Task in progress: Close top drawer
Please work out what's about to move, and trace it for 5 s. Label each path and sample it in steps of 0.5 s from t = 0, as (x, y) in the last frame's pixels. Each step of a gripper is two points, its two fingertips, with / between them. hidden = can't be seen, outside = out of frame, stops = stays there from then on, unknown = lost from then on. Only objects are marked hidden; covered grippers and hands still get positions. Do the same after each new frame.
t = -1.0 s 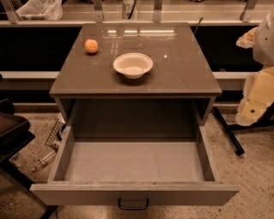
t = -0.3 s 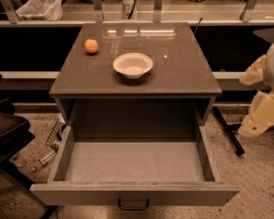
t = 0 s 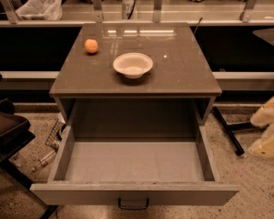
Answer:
grey top drawer with black handle: (134, 156) (134, 156) (134, 156) (134, 156) (134, 156) (134, 154) (134, 150) (134, 144) (134, 133) (134, 126) (134, 121)
robot gripper with yellow fingers: (252, 122)/(250, 151) (254, 173)/(255, 180) (244, 208)/(246, 213) (236, 214)/(237, 217) (220, 214)/(221, 217) (202, 211)/(202, 215) (193, 199)/(193, 204) (183, 186)/(184, 190) (171, 167)/(172, 171) (162, 160)/(163, 164) (149, 154)/(150, 158)

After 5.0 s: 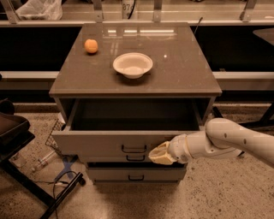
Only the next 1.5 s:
grey top drawer with black handle: (134, 121) (134, 117) (134, 112) (134, 108)
robot gripper with yellow fingers: (149, 154)/(150, 158) (148, 151)/(149, 154) (149, 145)/(150, 148) (150, 139)/(151, 143)

